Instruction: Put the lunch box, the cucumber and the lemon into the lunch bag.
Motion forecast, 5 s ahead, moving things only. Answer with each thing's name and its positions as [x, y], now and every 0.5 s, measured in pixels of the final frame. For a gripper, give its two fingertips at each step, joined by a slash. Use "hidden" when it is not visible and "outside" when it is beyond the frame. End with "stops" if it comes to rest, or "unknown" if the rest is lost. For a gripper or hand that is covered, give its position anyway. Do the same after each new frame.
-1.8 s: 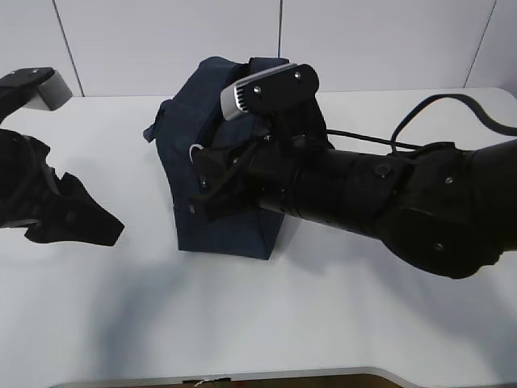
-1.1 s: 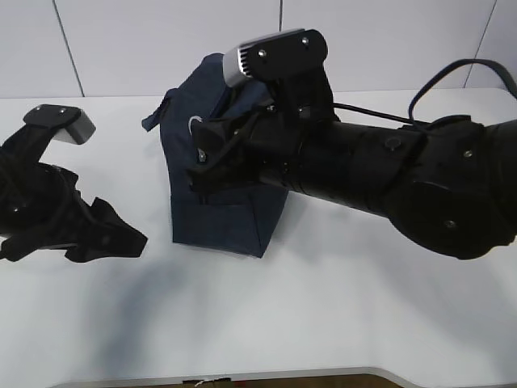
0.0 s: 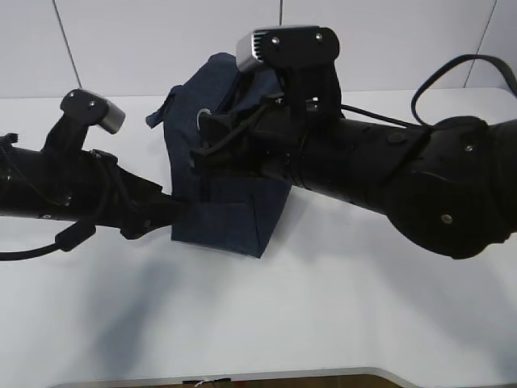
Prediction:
robot's left gripper: [172, 194]/[194, 210] [187, 212]/[205, 229] [196, 194]/[212, 209] [205, 200]/[206, 201] [203, 196]/[204, 197] [200, 201]/[201, 202] [198, 201]/[199, 202] stops
robot's right gripper: [205, 131]/[206, 131] [206, 130]/[207, 130] [206, 130]/[207, 130] [207, 129]/[207, 129] [207, 123]/[208, 123] [199, 94]/[200, 94] [211, 132]/[212, 132] [223, 176]/[233, 171] [216, 189]/[236, 179] [215, 199]/[235, 189] [201, 189]/[218, 179]

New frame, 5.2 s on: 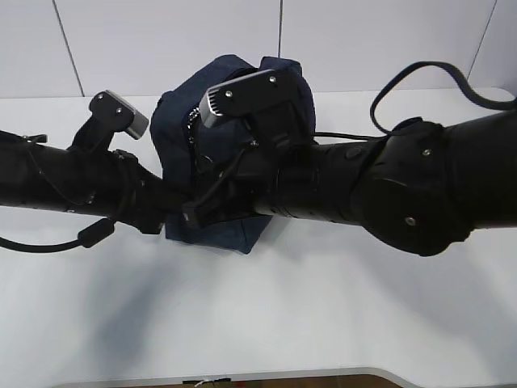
robot's right gripper: [196, 189]/[214, 179] [201, 181]/[219, 170] [200, 176]/[216, 164] [204, 175]/[220, 164] [200, 179]/[216, 168] [210, 173]/[225, 161] [207, 167]/[222, 155] [207, 168]/[222, 156] [199, 180]/[214, 167] [191, 172]/[210, 158] [183, 174]/[212, 157]

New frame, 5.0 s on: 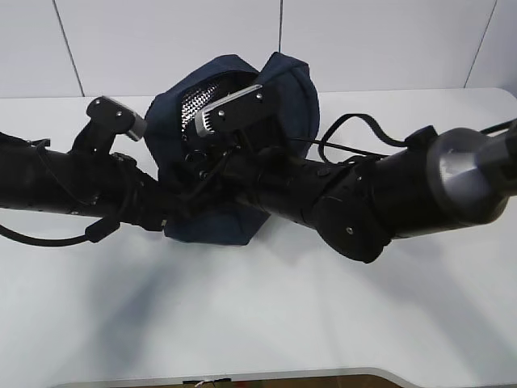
robot's right gripper: [182, 173]/[212, 156] [174, 171]/[205, 159] [161, 185]/[191, 171] [154, 182]/[183, 168] [159, 185]/[187, 171] [172, 185]/[190, 176] [178, 180]/[193, 173] [180, 174]/[196, 167] [189, 169]/[190, 168] [194, 161]/[195, 161] [197, 143]/[197, 143]

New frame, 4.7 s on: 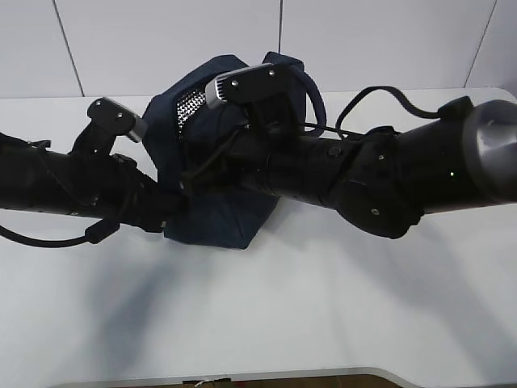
navy blue lunch bag: [225, 147] [225, 146] [225, 148] [225, 149] [227, 149] [229, 148] [229, 148] [230, 150] [232, 154] [233, 158] [233, 161]
robot's left gripper: [190, 202]/[191, 203] [189, 197]/[190, 198] [187, 197]/[188, 198] [176, 176]/[191, 187] [183, 167]/[194, 175] [189, 171]/[190, 171] [189, 171]/[189, 172] [187, 176]/[188, 177] [188, 184]/[188, 184] [188, 189]/[188, 189] [187, 192]/[187, 192]
robot's right gripper: [195, 153]/[195, 153] [199, 140]/[199, 140] [202, 126]/[202, 125] [202, 116]/[203, 116] [203, 109]/[203, 109] [203, 104]/[204, 104] [204, 91]/[205, 90] [220, 78]/[220, 78] [238, 55]/[239, 55] [254, 36]/[254, 36] [278, 35]/[278, 35]

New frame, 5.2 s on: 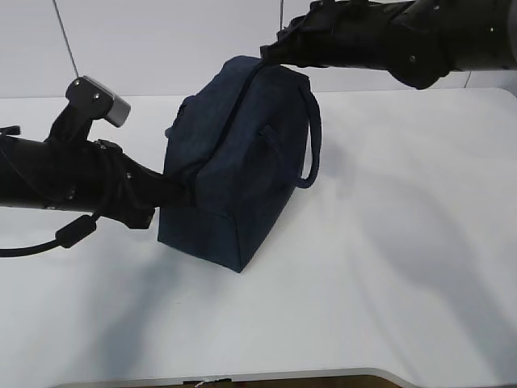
robot's left gripper: [187, 192]/[187, 193] [175, 185]/[187, 192] [168, 181]/[186, 191] [148, 184]/[163, 191] [127, 107]/[141, 109] [158, 66]/[174, 64] [180, 80]/[196, 79] [202, 88]/[217, 87] [221, 106]/[236, 105] [217, 118]/[218, 118] [223, 123]/[224, 123]
robot's right gripper: [285, 42]/[285, 42] [285, 40]/[286, 40] [286, 41]/[286, 41] [287, 43]/[287, 43] [287, 44]/[288, 44] [290, 48]/[290, 48] [290, 49]/[290, 49] [290, 48]/[290, 48] [290, 48]/[290, 48] [297, 62]/[297, 62] [300, 69]/[300, 69]

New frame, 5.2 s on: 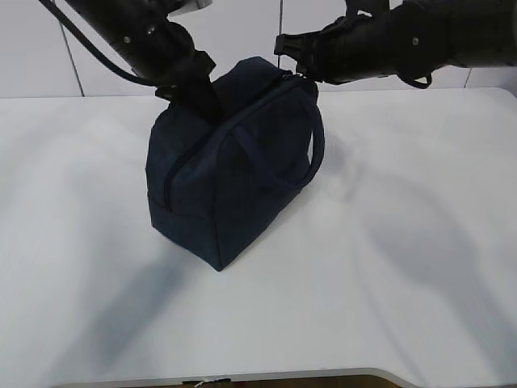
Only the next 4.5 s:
navy blue lunch bag: [230, 163] [221, 173] stops
robot's left gripper: [224, 119]/[224, 119] [212, 133]/[213, 133] [207, 132]/[209, 132] [192, 116]/[212, 119] [149, 69]/[174, 71] [126, 87]/[151, 90] [126, 87]/[150, 91] [143, 69]/[165, 76] [177, 56]/[198, 61] [201, 89]/[219, 94]
robot's right gripper: [303, 69]/[304, 69] [299, 74]/[300, 74] [297, 78]/[298, 79] stops

